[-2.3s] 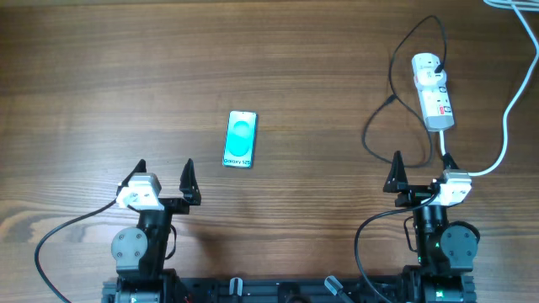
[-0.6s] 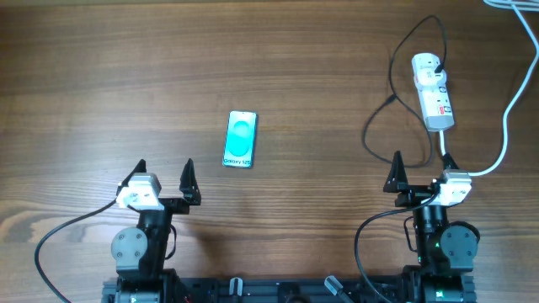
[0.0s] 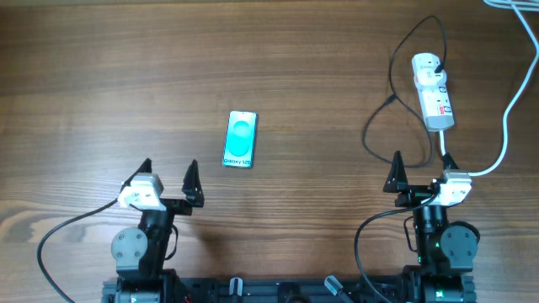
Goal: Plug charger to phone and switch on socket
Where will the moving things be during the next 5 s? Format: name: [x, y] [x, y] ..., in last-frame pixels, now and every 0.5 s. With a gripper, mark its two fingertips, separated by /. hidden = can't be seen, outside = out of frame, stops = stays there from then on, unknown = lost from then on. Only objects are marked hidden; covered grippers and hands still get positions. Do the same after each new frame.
robot's left gripper: [151, 160]/[193, 161] [148, 151]/[191, 150] [154, 131]/[198, 125] [172, 131]/[217, 131] [182, 138]/[224, 136] [193, 141]/[235, 140] [212, 141]/[250, 143] [226, 140]/[262, 148] [228, 136]/[263, 145] [228, 134]/[263, 144] [226, 141]/[261, 150]

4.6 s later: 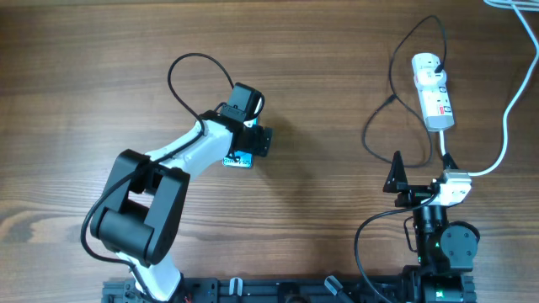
blue-screen Galaxy phone: [240, 139] [241, 139] [243, 139] [243, 142] [248, 147] [258, 151] [262, 152] [268, 149] [273, 147] [275, 146] [280, 141]
robot's left gripper: [228, 135]/[263, 144] [226, 141]/[261, 150] [230, 143]/[255, 148] [230, 146]/[253, 149] [240, 152]/[262, 149] [252, 159]/[273, 150] [260, 163]/[279, 148] [267, 162]/[284, 145] [273, 160]/[291, 142] stops

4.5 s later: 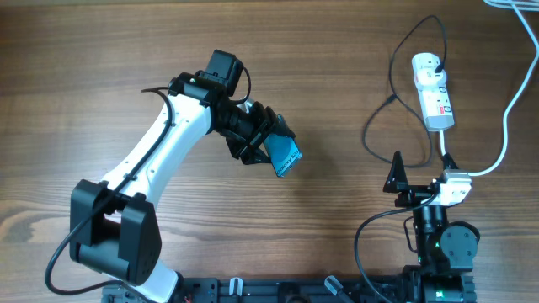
blue-screen Galaxy phone: [275, 146] [280, 141] [286, 135] [291, 130] [295, 123] [299, 117] [301, 122] [301, 129] [298, 129] [292, 133] [289, 136]
robot's left gripper: [274, 158]/[291, 139] [274, 158]/[291, 138] [277, 154]/[292, 133] [283, 140]/[297, 120] [286, 128]/[303, 110] [295, 134]/[312, 114] [297, 138]/[314, 118] [297, 134]/[313, 117] [215, 119]/[246, 92] [186, 131]/[220, 103] [265, 146]/[291, 123]
robot's right gripper: [398, 152]/[443, 154] [398, 152]/[443, 154] [391, 152]/[417, 156] [364, 165]/[376, 170] [325, 156]/[345, 153] [297, 142]/[319, 139] [302, 134]/[309, 133] [303, 137]/[303, 137] [317, 131]/[317, 132] [301, 139]/[300, 140] [299, 142]/[299, 143]

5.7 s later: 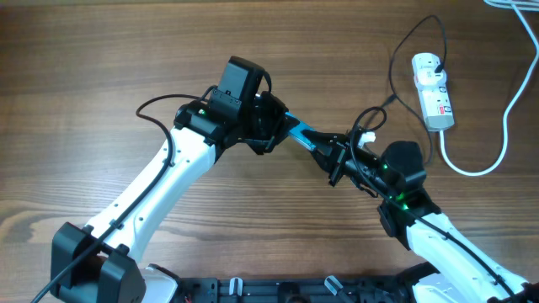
blue-screen Galaxy phone: [296, 130] [257, 113] [270, 127] [274, 130] [274, 130] [264, 123] [261, 106] [291, 100] [296, 97] [302, 99] [303, 100]
black charging cable: [404, 99] [404, 99] [404, 99] [404, 99] [404, 99] [394, 110] [380, 120] [376, 120] [376, 117] stops
robot's left gripper: [294, 127]/[295, 126] [255, 111]/[255, 110] [276, 129]/[276, 128] [279, 129]/[279, 128] [279, 129]/[279, 128] [273, 123]/[273, 122] [267, 102]/[267, 102] [301, 97]/[302, 97] [306, 96]/[306, 95] stops
robot's right gripper: [303, 135]/[303, 137] [316, 146]/[321, 161] [362, 118]/[379, 134] [382, 98]/[394, 111] [385, 101]/[385, 102] [347, 134]/[347, 134] [323, 174]/[323, 174] [319, 169]/[319, 169] [320, 156]/[320, 156] [322, 151]/[322, 151] [317, 154]/[318, 154]

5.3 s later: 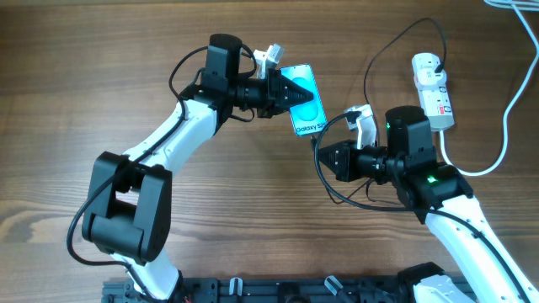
blue-screen Galaxy phone: [303, 100] [304, 101] [305, 107] [237, 88] [236, 98] [236, 102] [236, 102] [236, 102] [236, 101] [266, 94] [287, 81]
black charging cable: [375, 114] [375, 114] [374, 117] [374, 117] [374, 117] [374, 117] [374, 117] [374, 117] [376, 120] [370, 124] [365, 123]
robot's left gripper: [311, 98]/[311, 98] [311, 99]/[311, 99] [312, 107]/[313, 106] [243, 88]/[244, 88] [240, 100]/[241, 99] [240, 100]/[241, 99] [240, 100]/[241, 99] [240, 100]/[241, 99] [240, 100]/[241, 99] [266, 88]/[266, 87] [301, 78]/[301, 77]
robot's right gripper: [317, 154]/[318, 154] [318, 153]/[318, 153] [319, 153]/[319, 152] [297, 159]/[312, 155] [287, 157]/[304, 152] [288, 148]/[292, 147] [292, 154]/[297, 153] [293, 159]/[299, 157] [301, 164]/[302, 164] [301, 170]/[302, 169] [288, 168]/[288, 168]

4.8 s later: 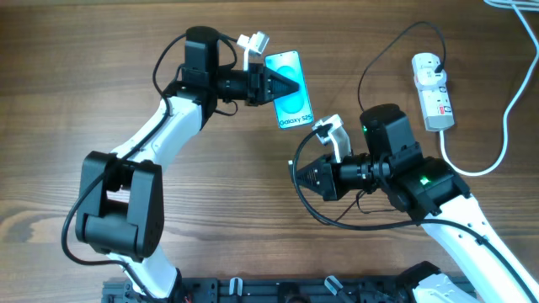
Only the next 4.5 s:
blue-screen Galaxy phone: [289, 89] [283, 72] [277, 73] [278, 74] [279, 75] [282, 75] [279, 75] [277, 76] [280, 77] [281, 77]
black charging cable: [365, 126] [364, 119] [362, 114] stops
robot's left gripper: [298, 88]/[298, 88] [289, 70]/[289, 70] [287, 72]/[287, 72] [286, 73]/[286, 73] [291, 74]/[291, 74] [291, 73]/[291, 73] [292, 77]/[292, 76] stops
robot's right gripper: [294, 177]/[295, 177] [303, 150]/[303, 149] [295, 138]/[295, 138] [293, 138]/[293, 138] [292, 134]/[292, 134] [291, 134]/[291, 134] [286, 138]/[286, 138] stops

